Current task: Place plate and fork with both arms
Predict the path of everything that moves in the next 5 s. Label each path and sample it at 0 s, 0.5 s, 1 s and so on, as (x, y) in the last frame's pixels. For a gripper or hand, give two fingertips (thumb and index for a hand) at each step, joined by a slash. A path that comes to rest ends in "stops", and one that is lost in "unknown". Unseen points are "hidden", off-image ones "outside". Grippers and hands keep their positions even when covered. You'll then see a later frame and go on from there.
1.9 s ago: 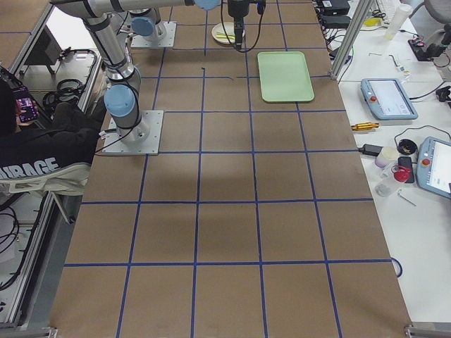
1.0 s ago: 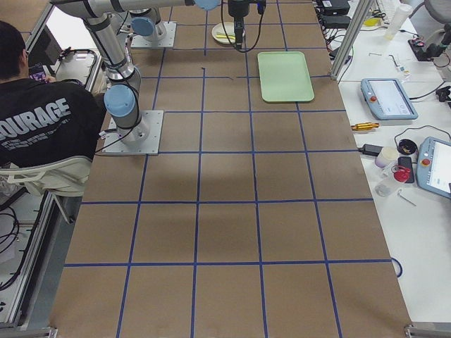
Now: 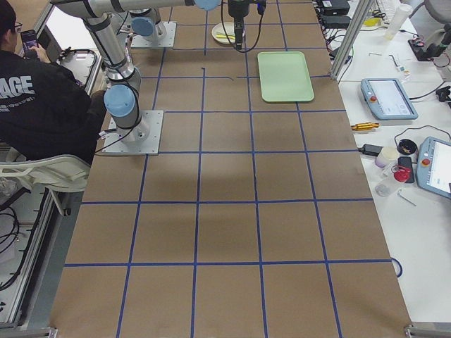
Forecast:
cream round plate: (226, 32) (226, 32) (226, 32) (226, 32) (226, 32) (236, 35) (254, 39) (272, 52) (285, 69) stops
yellow plastic fork: (227, 36) (227, 36) (227, 36) (227, 36) (226, 35) (237, 38) (254, 43) (272, 56) (286, 73) stops
pale green spoon: (226, 33) (226, 33) (226, 33) (226, 33) (226, 33) (236, 35) (253, 40) (271, 52) (284, 69) stops
black smartphone: (30, 44) (27, 41) (24, 39) (23, 39) (23, 40) (19, 40) (14, 41) (13, 42) (15, 43) (13, 42) (12, 40)
human hand: (32, 48)/(37, 44) (29, 45)/(35, 42) (26, 43)/(33, 40) (24, 42)/(31, 39) (22, 43)/(31, 40) (19, 43)/(27, 41) (16, 43)/(23, 41) (15, 44)/(22, 42) (18, 45)/(25, 43) (15, 44)/(22, 42) (14, 43)/(21, 40)
robot's left gripper: outside outside outside/(235, 4) (229, 17)/(228, 23) (226, 24)/(226, 28) (228, 25)/(228, 25) (244, 25)/(244, 25) (270, 43)/(270, 44) (281, 60)/(281, 60) (283, 56)/(284, 58) (275, 24)/(277, 32)

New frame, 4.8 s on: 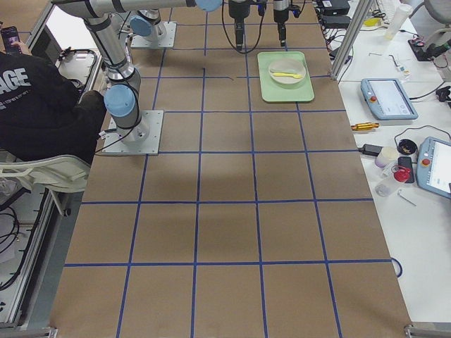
black smartphone: (11, 41) (14, 39) (24, 36) hidden hidden hidden hidden hidden (62, 46) (46, 65) (32, 82)
human hand: (13, 44)/(20, 41) (15, 42)/(23, 39) (27, 39)/(32, 37) outside outside outside outside outside (60, 46)/(69, 46) (46, 69)/(54, 65) (33, 88)/(41, 81)
robot's left gripper: (280, 40)/(282, 45) (264, 3)/(265, 10) outside outside stops
robot's right gripper: (239, 36)/(239, 50) (239, 36)/(239, 50) (240, 37)/(240, 50) (241, 38)/(241, 52) (262, 43)/(264, 55) (281, 58)/(282, 70) (283, 66)/(284, 77) (281, 70)/(282, 79) (280, 73)/(281, 80) (280, 76)/(281, 82) (281, 76)/(282, 77)

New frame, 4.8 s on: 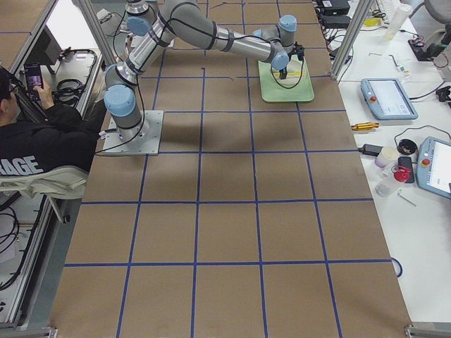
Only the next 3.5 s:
yellow plastic fork: (288, 75) (292, 76) (295, 78) (293, 89) (292, 93) stops
black smartphone: (34, 80) (29, 84) (25, 88) (25, 89) stops
human hand: (35, 87)/(42, 80) (30, 90)/(39, 82) (25, 92)/(36, 85) (26, 94)/(36, 85) (27, 96)/(35, 86) stops
robot's right gripper: (280, 77)/(281, 79) (284, 74)/(285, 76) (289, 83)/(290, 84) (282, 91)/(283, 93) (276, 89)/(279, 98) (278, 74)/(282, 86) (266, 46)/(268, 58) (250, 39)/(252, 52)

